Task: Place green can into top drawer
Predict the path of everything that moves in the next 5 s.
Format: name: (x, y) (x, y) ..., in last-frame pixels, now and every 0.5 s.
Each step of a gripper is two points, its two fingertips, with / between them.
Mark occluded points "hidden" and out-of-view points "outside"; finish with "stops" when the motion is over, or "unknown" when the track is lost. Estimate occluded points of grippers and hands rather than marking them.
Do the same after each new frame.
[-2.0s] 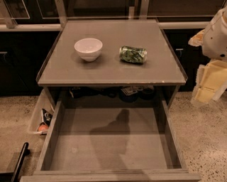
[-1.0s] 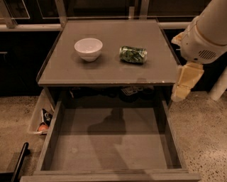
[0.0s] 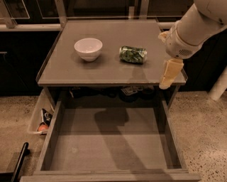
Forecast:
robot gripper with yellow fingers: (163, 87)/(159, 36) (160, 84)/(157, 34) (155, 77)/(155, 31) (148, 74)/(149, 30) (142, 72)/(145, 31) (138, 70)/(142, 33) (133, 69)/(139, 33) (130, 68)/(136, 36) (128, 68)/(134, 39) (127, 65)/(131, 44) (127, 62)/(129, 46)

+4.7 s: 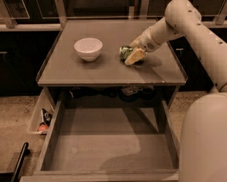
green can: (133, 54) (134, 54) (133, 54) (134, 56) (138, 58) (143, 61) (148, 65) (153, 70) (154, 77) (150, 93) (146, 103)
robot gripper with yellow fingers: (127, 63)/(129, 45) (127, 61)/(129, 46) (127, 61)/(129, 47) (128, 63)/(130, 48) (132, 64)/(134, 48) (137, 69)/(139, 52) (142, 73)/(144, 55) (146, 78)/(148, 59) (148, 87)/(149, 66) (144, 103)/(144, 82) (141, 113)/(140, 92)

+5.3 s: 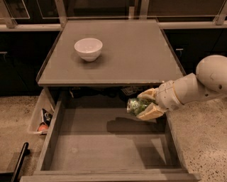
green can: (143, 108) (134, 116) (128, 123) (125, 128) (124, 129) (125, 129) (127, 131) stops
robot gripper with yellow fingers: (138, 117)/(137, 97) (129, 125)/(129, 106) (123, 132)/(124, 113) (120, 136)/(121, 119) (120, 137)/(121, 119) (120, 137)/(121, 120) (120, 139)/(120, 121) (124, 148)/(125, 110) (127, 148)/(128, 105) (135, 142)/(135, 95) (142, 132)/(142, 81)

